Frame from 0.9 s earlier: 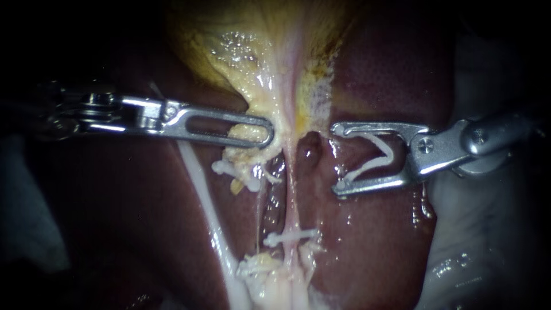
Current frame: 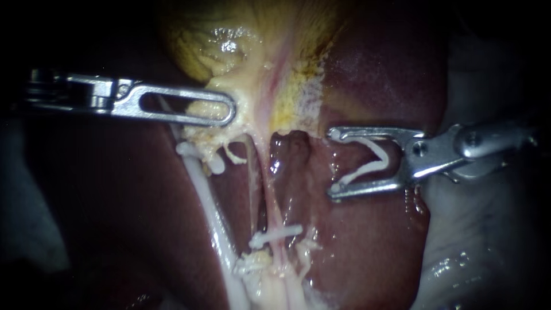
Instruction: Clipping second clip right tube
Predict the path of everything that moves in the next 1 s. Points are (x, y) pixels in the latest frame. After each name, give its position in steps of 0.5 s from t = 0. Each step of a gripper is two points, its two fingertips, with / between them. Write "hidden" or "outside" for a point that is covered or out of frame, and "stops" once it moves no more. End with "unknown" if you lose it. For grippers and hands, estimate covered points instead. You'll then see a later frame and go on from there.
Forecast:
white surgical clip: (362, 163) (312, 206) (280, 231)
right gripper: (329, 133)/(330, 194) (285, 184)/(281, 232) (257, 208)/(250, 254)

